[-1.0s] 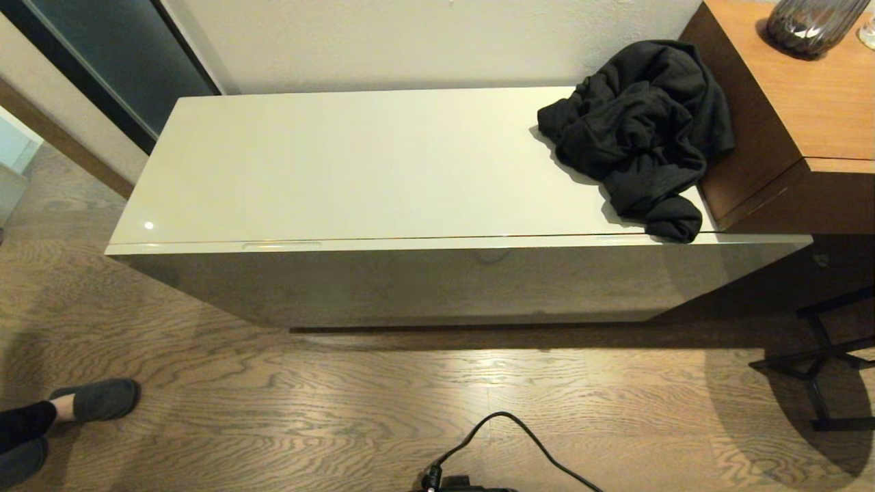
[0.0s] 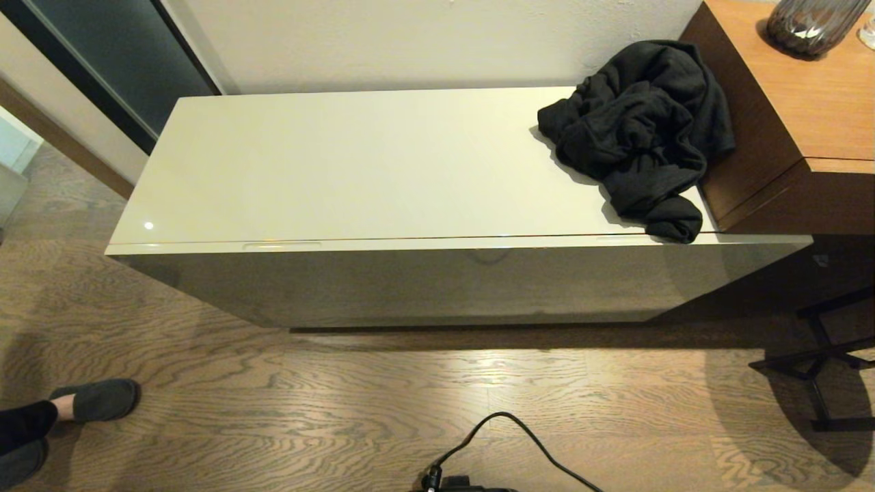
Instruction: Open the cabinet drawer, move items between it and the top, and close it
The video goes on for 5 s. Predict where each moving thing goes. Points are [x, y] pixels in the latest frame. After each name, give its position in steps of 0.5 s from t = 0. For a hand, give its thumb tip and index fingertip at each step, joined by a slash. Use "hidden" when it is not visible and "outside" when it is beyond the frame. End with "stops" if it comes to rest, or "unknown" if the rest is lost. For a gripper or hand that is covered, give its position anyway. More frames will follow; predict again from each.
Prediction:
white tissue pack: hidden hidden hidden hidden hidden hidden hidden [1, 107] [131, 99] [322, 94] [395, 142]
hand on the left: outside outside outside outside outside outside outside outside outside [252, 69]/[277, 119] [233, 184]/[247, 162]
hand on the right: outside outside outside outside outside outside outside outside outside [272, 265]/[304, 280] [298, 246]/[329, 267]

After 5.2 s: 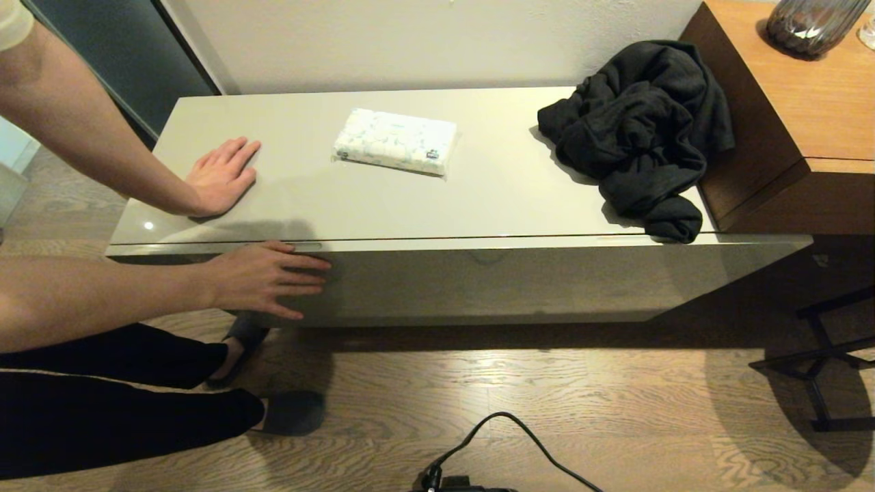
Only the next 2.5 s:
glossy cream cabinet drawer: [459, 238] [461, 245] [466, 290] [469, 318] [471, 333] [472, 342]
light grey garment: hidden hidden [369, 323] [357, 326] [336, 333] [325, 336]
hand on the right: [294, 247]/[331, 265] [291, 258]/[330, 273] [281, 335]/[307, 354] [285, 357]/[306, 376] [301, 340]/[320, 356] [309, 331]/[328, 346]

